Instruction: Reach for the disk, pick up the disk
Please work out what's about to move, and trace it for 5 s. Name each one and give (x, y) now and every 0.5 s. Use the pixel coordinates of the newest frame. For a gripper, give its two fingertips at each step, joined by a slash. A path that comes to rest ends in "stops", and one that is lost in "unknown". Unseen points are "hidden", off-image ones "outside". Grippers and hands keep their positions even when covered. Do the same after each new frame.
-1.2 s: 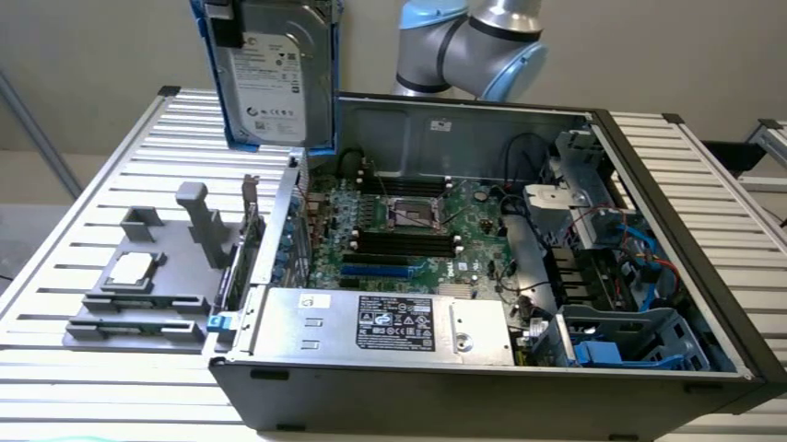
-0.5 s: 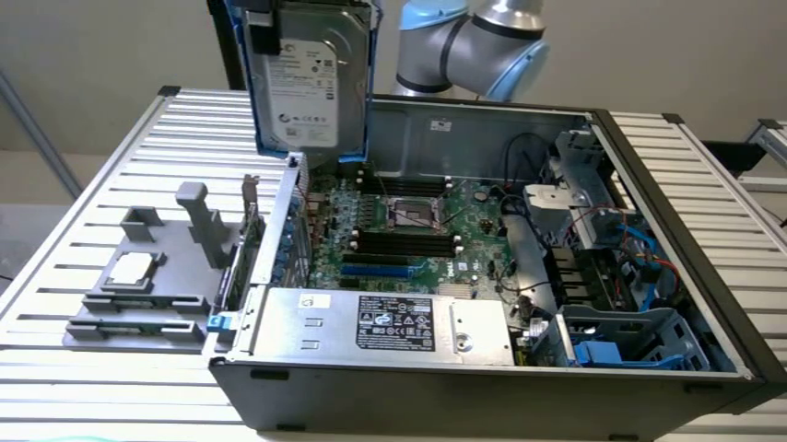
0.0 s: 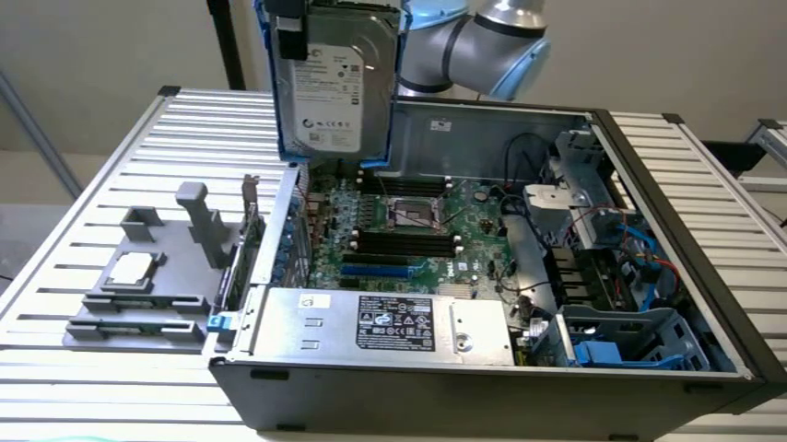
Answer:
hard disk in blue caddy: (334, 80) (361, 86) (388, 92) (417, 98) (444, 103) (471, 108) (493, 115) (514, 122) (536, 129) (556, 138) (575, 147)
robot gripper: (294, 59)/(295, 48) (321, 64)/(322, 53) (350, 70)/(350, 58) (379, 75)/(379, 64) (409, 81)/(408, 69) (439, 87)/(438, 75) (461, 95)/(460, 83) (483, 104)/(481, 91) (505, 112)/(503, 99) (526, 123)/(522, 110) (546, 134)/(542, 121)

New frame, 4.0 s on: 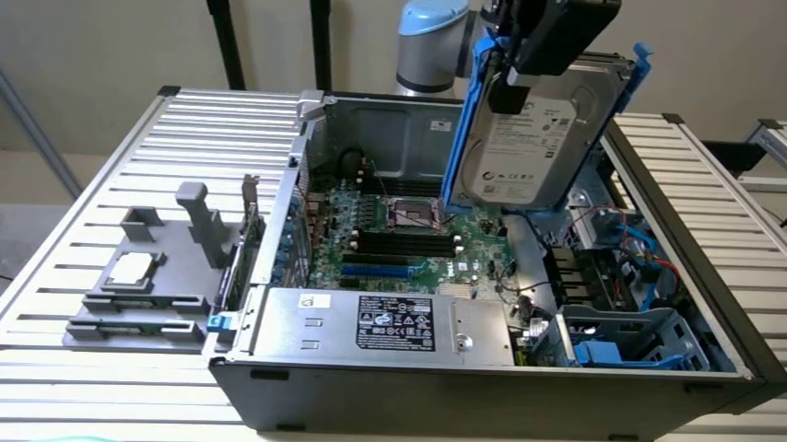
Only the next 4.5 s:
hard disk in blue caddy: (536, 129) (556, 138) (575, 147) (595, 156) (616, 165) (641, 176) (665, 187) (685, 195) (702, 201) (718, 207)
robot gripper: (505, 112)/(503, 99) (526, 123)/(522, 110) (546, 134)/(542, 121) (566, 145)/(561, 131) (592, 156)/(587, 141) (627, 165)/(621, 150) (661, 173)/(655, 159) (688, 181)/(682, 166) (710, 187)/(703, 172) (732, 194)/(724, 178)

